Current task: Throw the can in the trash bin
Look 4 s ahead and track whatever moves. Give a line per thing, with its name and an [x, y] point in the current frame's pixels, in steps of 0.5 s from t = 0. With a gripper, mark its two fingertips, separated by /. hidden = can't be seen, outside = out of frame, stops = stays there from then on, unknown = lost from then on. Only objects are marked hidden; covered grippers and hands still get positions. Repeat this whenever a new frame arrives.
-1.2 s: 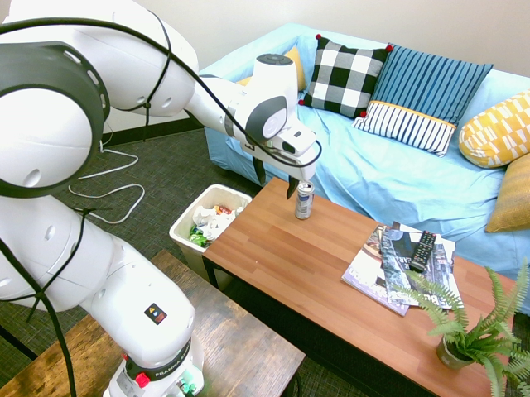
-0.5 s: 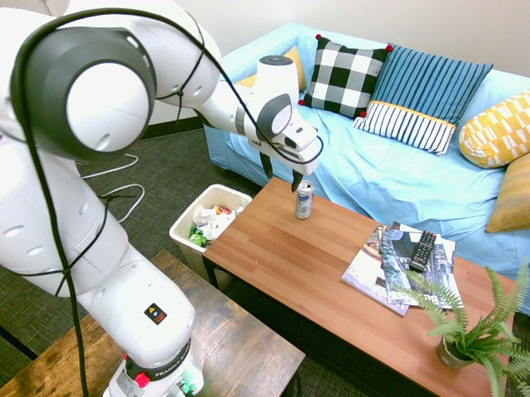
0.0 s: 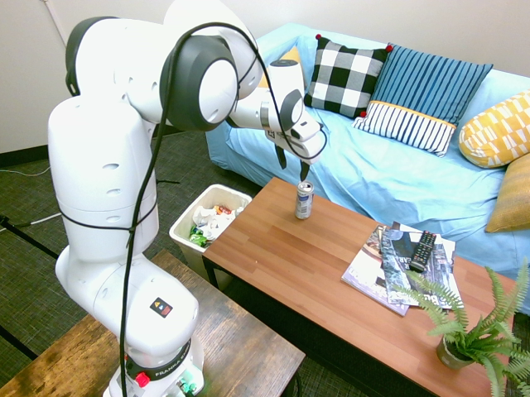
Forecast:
silver drink can: [304, 201] [304, 201] [304, 201] [304, 201] [304, 200] [283, 183] [243, 161] [225, 174] [214, 182]
gripper: [302, 177]/[285, 166] [310, 186]/[294, 175] [310, 196]/[295, 185] [311, 201]/[297, 190] [311, 199]/[299, 190] [303, 183]/[295, 178] [239, 155]/[231, 152] [218, 175]/[210, 173] [215, 178]/[207, 176]

